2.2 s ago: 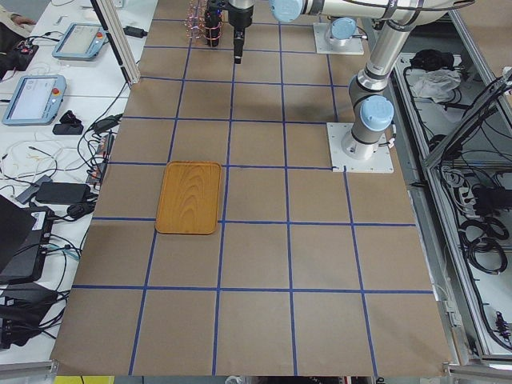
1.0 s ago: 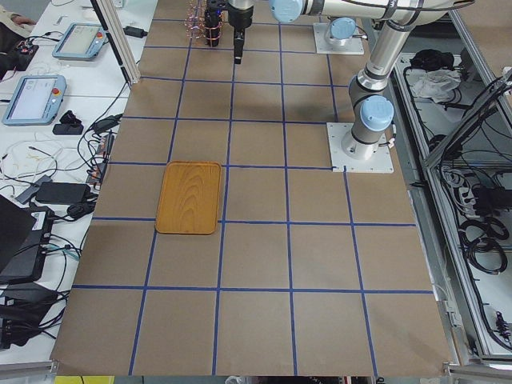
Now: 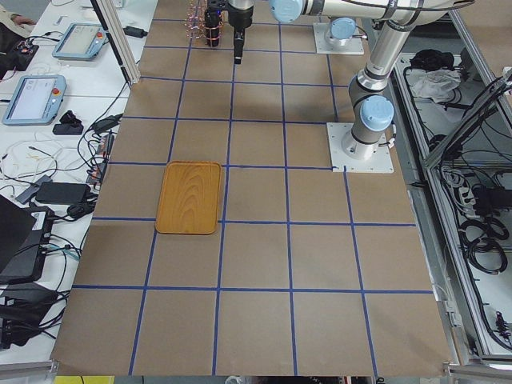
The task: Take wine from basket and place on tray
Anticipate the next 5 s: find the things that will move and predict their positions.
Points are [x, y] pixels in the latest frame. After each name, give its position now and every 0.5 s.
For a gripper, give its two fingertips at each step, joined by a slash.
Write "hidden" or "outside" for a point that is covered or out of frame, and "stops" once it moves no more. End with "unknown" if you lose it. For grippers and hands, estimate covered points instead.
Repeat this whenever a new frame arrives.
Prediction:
dark wine bottle: hidden hidden hidden hidden hidden hidden [239, 44] [243, 54] [248, 63] [252, 72] [254, 76]
robot's right gripper: outside outside outside outside outside [240, 1]/outside [240, 20]/[242, 16] [247, 37]/[249, 32] [252, 46]/[254, 42] [254, 56]/[256, 51] [257, 61]/[258, 56]

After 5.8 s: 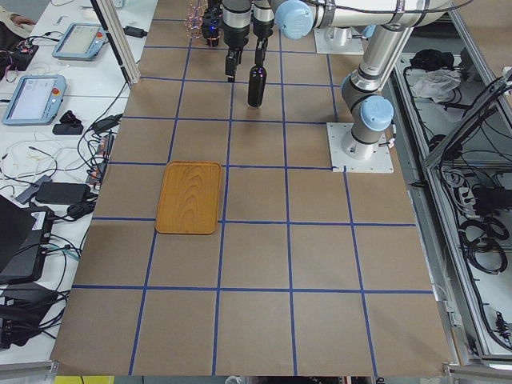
robot's left gripper: [232, 82]/[237, 65] [233, 87]/[239, 69] [233, 89]/[239, 71] [233, 88]/[239, 71] [235, 81]/[240, 63] [243, 61]/[245, 44] [254, 53]/[254, 37] [258, 61]/[259, 46] [259, 69]/[259, 55] [255, 72]/[256, 59] [255, 73]/[256, 63]
robot's right gripper: [261, 64]/[262, 60] [261, 67]/[263, 63] [262, 69]/[264, 61] [261, 59]/[264, 47] [253, 28]/[255, 16] outside outside outside outside outside outside

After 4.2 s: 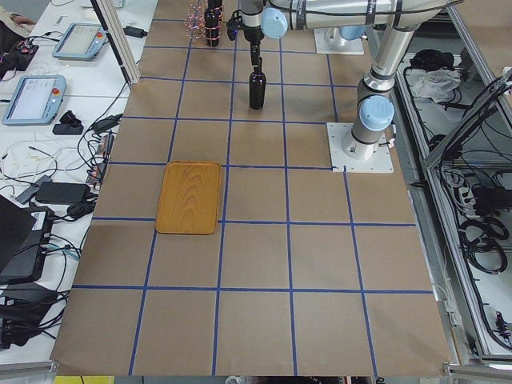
dark wine bottle: [258, 86] [258, 86] [258, 86] [257, 86] [254, 85] [241, 87] [221, 108] [203, 133] [193, 161] [190, 177] [188, 178]
robot's left gripper: [257, 70]/[258, 57] [255, 73]/[256, 60] [256, 73]/[256, 63] [256, 71]/[256, 66] [253, 70]/[254, 65] [240, 68]/[240, 63] [220, 86]/[221, 81] [197, 117]/[199, 111] [189, 147]/[191, 140] [185, 161]/[187, 155] [183, 165]/[185, 158]

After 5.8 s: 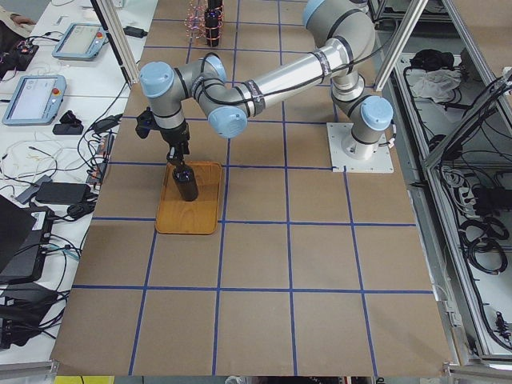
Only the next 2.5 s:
robot's left gripper: [183, 165]/[187, 155] [190, 150]/[197, 129] [207, 108]/[211, 89] [222, 72]/[223, 55] [236, 60]/[236, 43] [244, 59]/[244, 43]

